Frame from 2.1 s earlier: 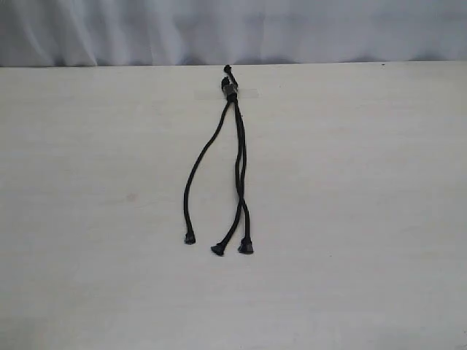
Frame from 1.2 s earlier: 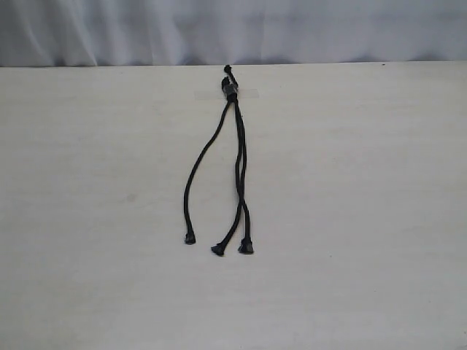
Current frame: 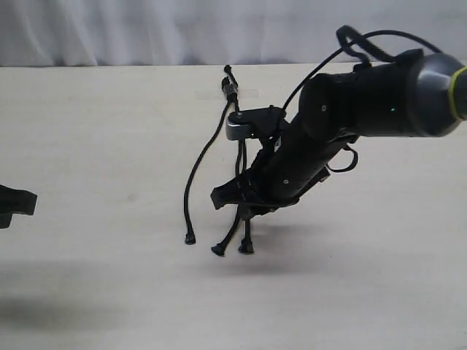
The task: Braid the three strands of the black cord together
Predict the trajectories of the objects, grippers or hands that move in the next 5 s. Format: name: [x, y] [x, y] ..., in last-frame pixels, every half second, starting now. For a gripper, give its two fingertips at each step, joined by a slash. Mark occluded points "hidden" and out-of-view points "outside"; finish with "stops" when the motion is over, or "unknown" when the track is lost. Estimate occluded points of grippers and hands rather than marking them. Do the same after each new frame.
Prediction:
black three-strand cord: [225, 167] [225, 167] [219, 161] [209, 165] [211, 165] [218, 165] [225, 165] [228, 167] [228, 168] [228, 168] [225, 163]
robot's left gripper: [9, 220]/[9, 220] [10, 218]/[10, 218] [11, 209]/[11, 209] [19, 209]/[19, 209] [32, 151]/[32, 151] [41, 150]/[42, 150] [170, 200]/[170, 200] [227, 204]/[254, 215] [219, 187]/[219, 187] [194, 193]/[198, 195] [224, 222]/[240, 235]
robot's right gripper: [240, 216]/[258, 212] [234, 226]/[247, 223] [191, 165]/[194, 164] [144, 195]/[174, 191] [177, 223]/[206, 213] [207, 214]/[210, 212] [275, 184]/[278, 183] [289, 151]/[319, 151] [310, 123]/[333, 126] [293, 121]/[318, 124] [297, 120]/[322, 122]

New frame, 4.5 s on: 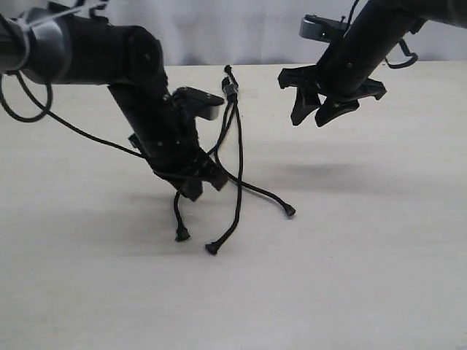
black three-strand cord: [228, 168] [225, 163] [222, 157] [219, 158] [218, 160] [220, 159] [222, 156] [241, 145] [235, 160] [234, 167] [236, 168]
robot's left gripper: [194, 193]/[198, 195] [224, 222]/[240, 235] [198, 167]/[198, 168] [168, 180]/[181, 188] [94, 151]/[121, 161] [69, 143]/[69, 143] [77, 178]/[77, 178] [159, 184]/[159, 184] [162, 173]/[162, 173] [186, 205]/[186, 205] [134, 184]/[135, 184]
robot's right gripper: [293, 121]/[318, 124] [297, 120]/[322, 122] [295, 119]/[320, 122] [280, 123]/[304, 126] [226, 158]/[253, 154] [167, 222]/[195, 211] [193, 221]/[196, 219] [275, 152]/[277, 150] [276, 204]/[278, 203] [260, 229]/[262, 229] [290, 179]/[315, 177]

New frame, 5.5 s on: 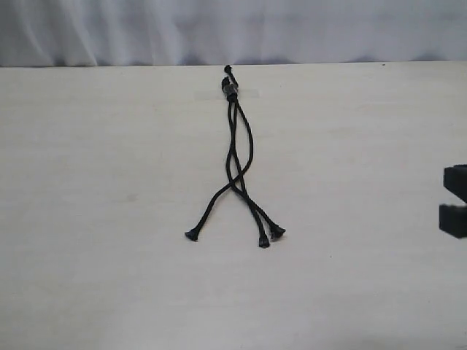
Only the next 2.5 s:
robot's right gripper: [445, 182]/[449, 181] outside outside outside stops

